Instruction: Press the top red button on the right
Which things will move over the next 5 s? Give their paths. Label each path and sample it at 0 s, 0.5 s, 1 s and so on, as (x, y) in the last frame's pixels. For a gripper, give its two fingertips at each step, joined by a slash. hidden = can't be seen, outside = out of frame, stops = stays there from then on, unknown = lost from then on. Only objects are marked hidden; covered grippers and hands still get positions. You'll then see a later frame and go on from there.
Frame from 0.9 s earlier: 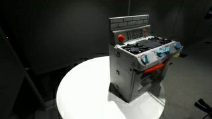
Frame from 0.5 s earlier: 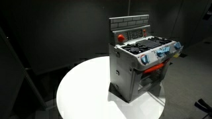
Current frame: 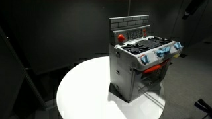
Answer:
black robot gripper: (184, 19)/(190, 16) (168, 22)/(175, 19) (156, 26)/(164, 22) (149, 28)/(157, 25) (147, 29)/(155, 26) (145, 30)/(153, 27) (144, 30)/(153, 27) (147, 30)/(155, 27) (149, 30)/(158, 27) stops

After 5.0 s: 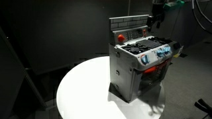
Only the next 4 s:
black robot gripper: (149, 31)/(158, 28) (149, 31)/(157, 28) (149, 31)/(157, 28) (149, 31)/(157, 28) (148, 31)/(156, 28) (146, 31)/(155, 28) (146, 31)/(154, 28) (152, 31)/(160, 28) (170, 29)/(177, 25)

